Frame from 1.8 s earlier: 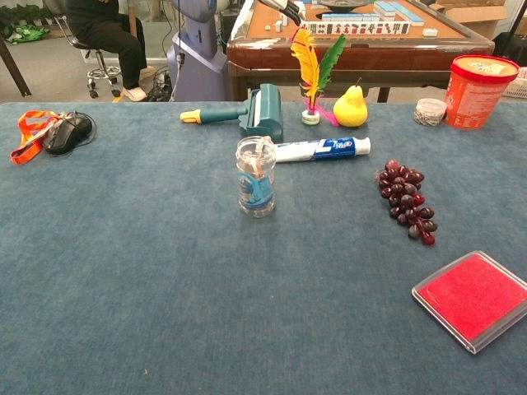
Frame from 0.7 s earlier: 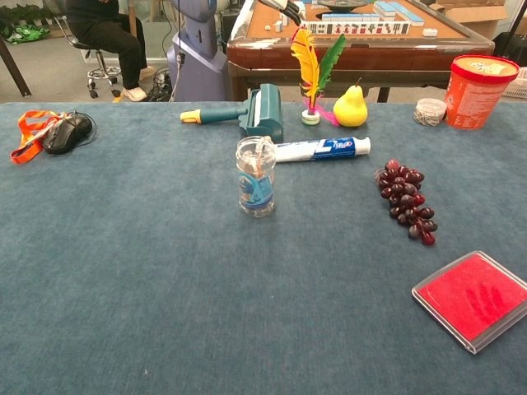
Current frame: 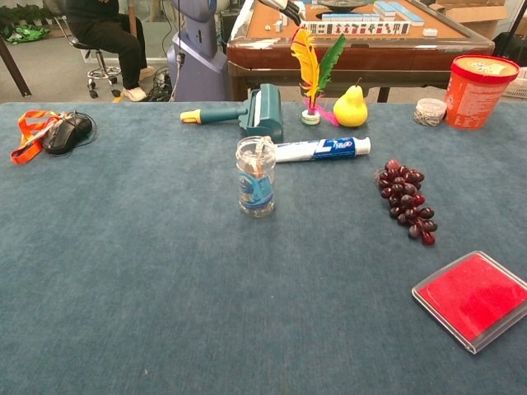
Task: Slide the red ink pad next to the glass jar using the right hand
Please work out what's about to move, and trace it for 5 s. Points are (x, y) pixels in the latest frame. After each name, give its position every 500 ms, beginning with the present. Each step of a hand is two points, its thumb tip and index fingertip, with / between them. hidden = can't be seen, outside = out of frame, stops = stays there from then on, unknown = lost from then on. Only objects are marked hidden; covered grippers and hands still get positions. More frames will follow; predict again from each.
red ink pad: (477, 299) (477, 299) (477, 299) (451, 305) (428, 310) (424, 312) (409, 315) (389, 321) stops
right robot hand: outside outside (525, 281)/(525, 255) (493, 284)/(522, 259) (469, 285)/(520, 259) (482, 284)/(525, 258) (460, 288)/(507, 261) (433, 284)/(482, 254) (430, 302)/(483, 272) (411, 345)/(459, 314) (400, 369)/(446, 340)

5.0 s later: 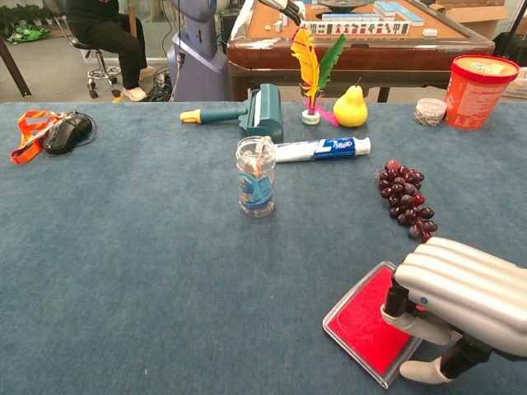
red ink pad: (385, 320) (382, 310) (374, 290) (367, 274) (365, 270) (363, 269) (356, 260) (348, 244) (345, 239) stops
right robot hand: (400, 369)/(446, 340) (395, 355)/(439, 322) (384, 327)/(425, 292) (374, 305)/(413, 271) (375, 298)/(412, 266) (379, 295)/(414, 263) (369, 285)/(404, 250) (354, 263)/(385, 229) (343, 247)/(373, 216) (349, 264)/(380, 231) (351, 264)/(382, 231)

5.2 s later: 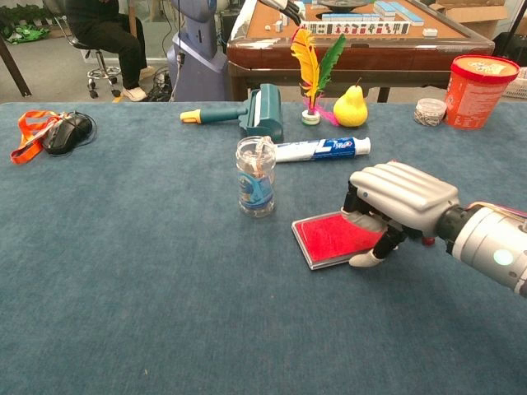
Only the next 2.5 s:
red ink pad: (343, 235) (338, 225) (335, 219) stops
right robot hand: (349, 262)/(380, 229) (342, 246)/(372, 213) (341, 234)/(370, 203) (340, 220)/(371, 193) (418, 202)/(445, 179) outside

